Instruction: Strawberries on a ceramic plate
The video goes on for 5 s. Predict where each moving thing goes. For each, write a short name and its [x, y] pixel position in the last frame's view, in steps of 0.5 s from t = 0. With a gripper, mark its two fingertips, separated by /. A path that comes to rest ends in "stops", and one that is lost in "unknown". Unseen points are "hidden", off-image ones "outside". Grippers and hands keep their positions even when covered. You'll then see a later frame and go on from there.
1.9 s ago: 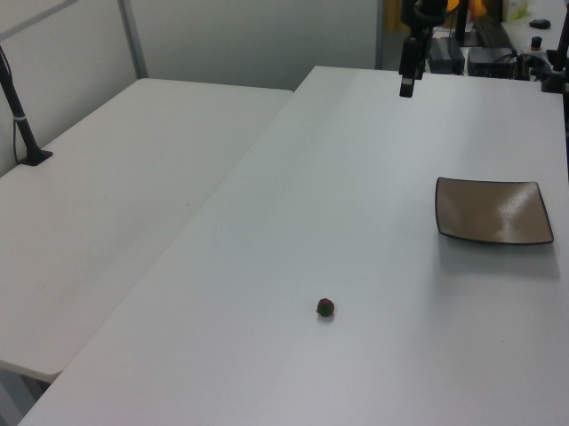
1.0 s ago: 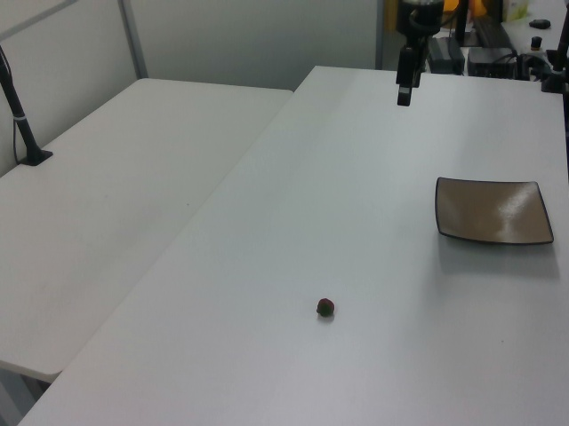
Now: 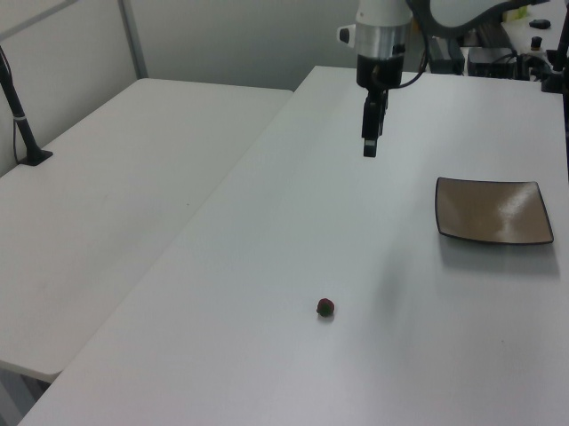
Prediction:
small red and green strawberry: [325, 307] [325, 307] [325, 307] [325, 307] [325, 307] [325, 307] [325, 307] [325, 306] [323, 302] [321, 256] [352, 175]
gripper: [377, 135]/[371, 155] [356, 175]/[351, 197] [343, 216]/[341, 240] [329, 248]/[327, 275] [324, 276]/[326, 306] [325, 282]/[328, 314] [320, 289]/[323, 320] [320, 302]/[321, 314] [319, 301]/[321, 313] [313, 261]/[314, 273] [343, 170]/[342, 179]

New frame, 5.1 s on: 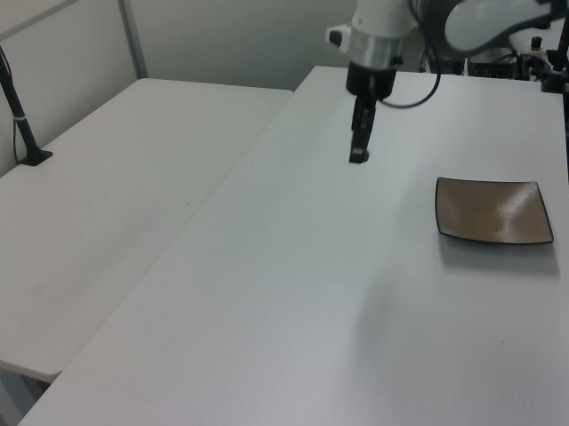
small red and green strawberry: [361, 155] [422, 122] [475, 117] [509, 146] [505, 179] [496, 203] [490, 215] stops
gripper: [356, 153]/[355, 163] [412, 119]/[413, 128] [468, 116]/[471, 125] [505, 144]/[509, 153] [502, 180]/[506, 188] [489, 202]/[492, 211] [485, 216]/[487, 225] [477, 202]/[481, 224] [449, 150]/[448, 173] [435, 93]/[427, 111] [417, 76]/[410, 93]

